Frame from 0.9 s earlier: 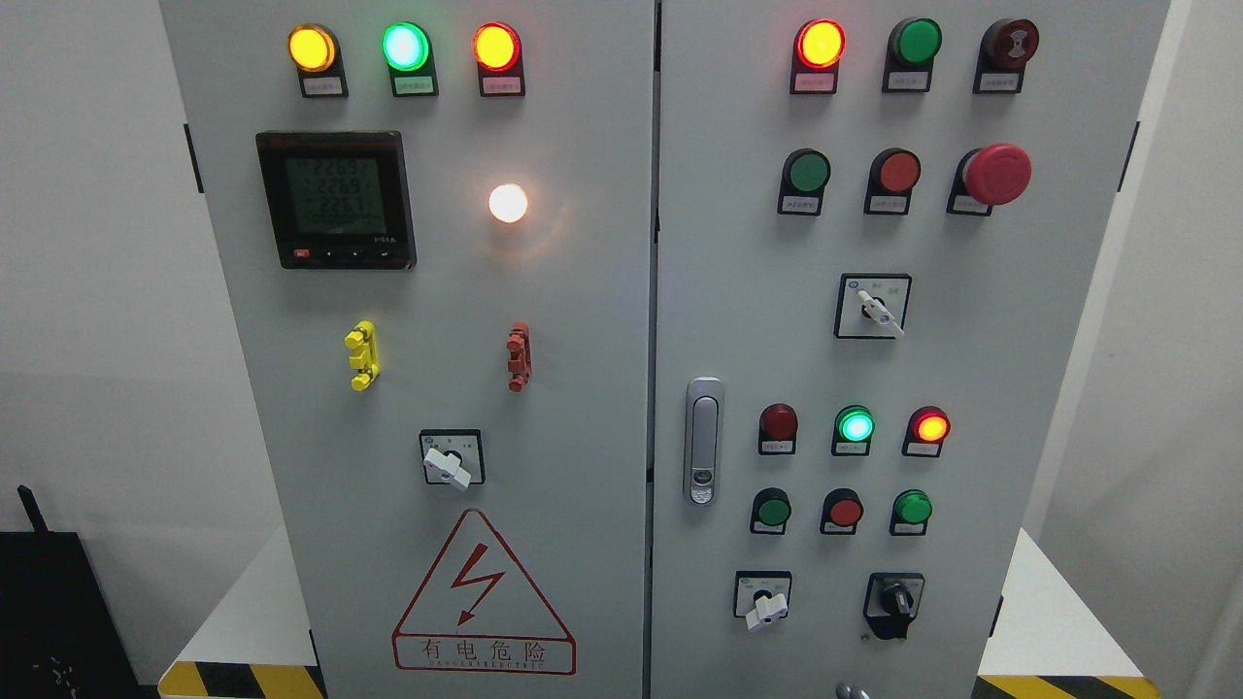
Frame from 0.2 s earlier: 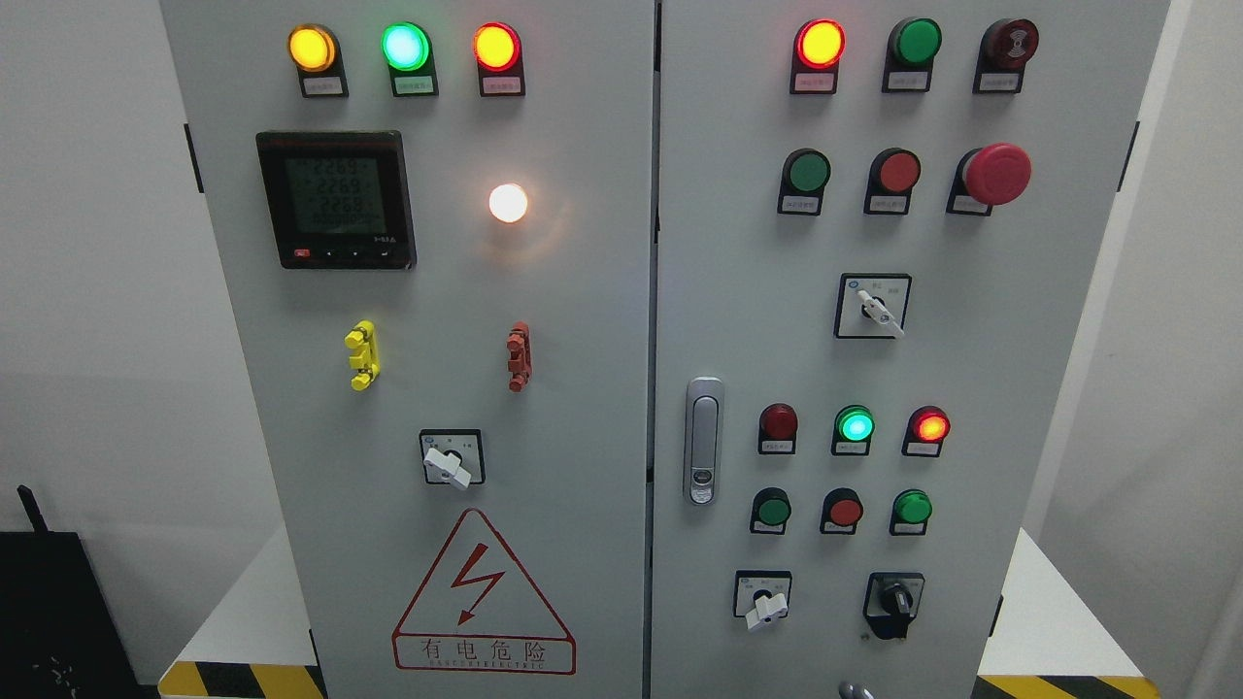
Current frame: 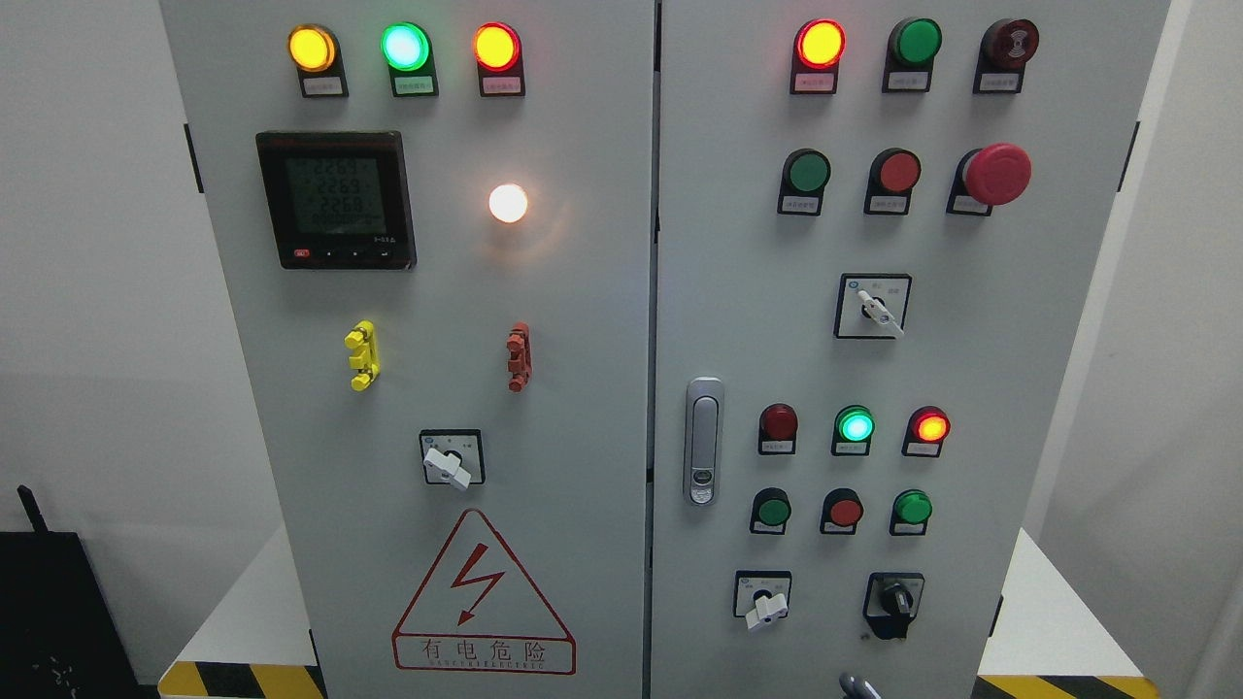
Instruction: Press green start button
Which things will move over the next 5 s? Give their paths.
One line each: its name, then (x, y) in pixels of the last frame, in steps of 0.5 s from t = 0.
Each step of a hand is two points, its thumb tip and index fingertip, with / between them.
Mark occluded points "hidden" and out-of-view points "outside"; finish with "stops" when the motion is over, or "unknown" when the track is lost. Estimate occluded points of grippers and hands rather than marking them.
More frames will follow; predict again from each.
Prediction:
five-fingered robot hand: (816, 697)/(845, 680) (814, 697)/(843, 647) (814, 697)/(852, 612) (810, 689)/(857, 578) (799, 673)/(849, 552) (775, 660)/(816, 543) (754, 650)/(787, 535) (743, 636)/(772, 523) (741, 625)/(770, 516) stops

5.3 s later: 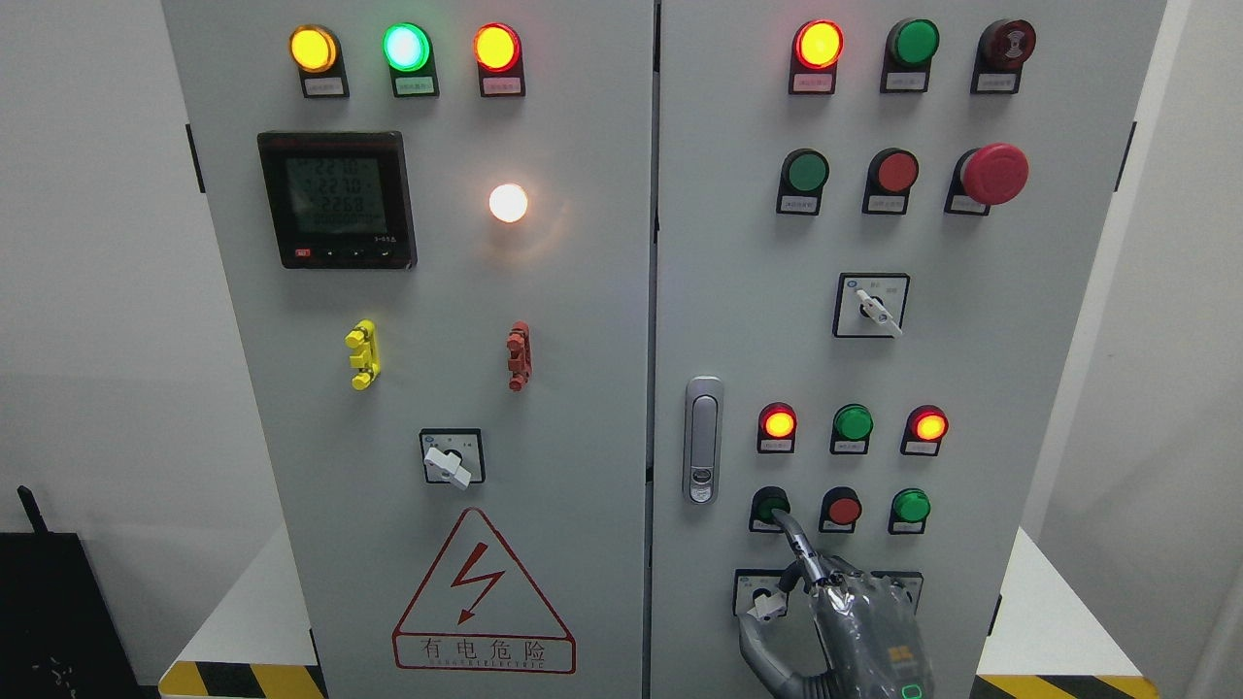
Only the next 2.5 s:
five-fingered robot hand: (746, 617)/(775, 511) (741, 623)/(768, 514) (750, 632)/(778, 526) (782, 656)/(818, 555) (809, 678)/(846, 583) (812, 697)/(843, 606)

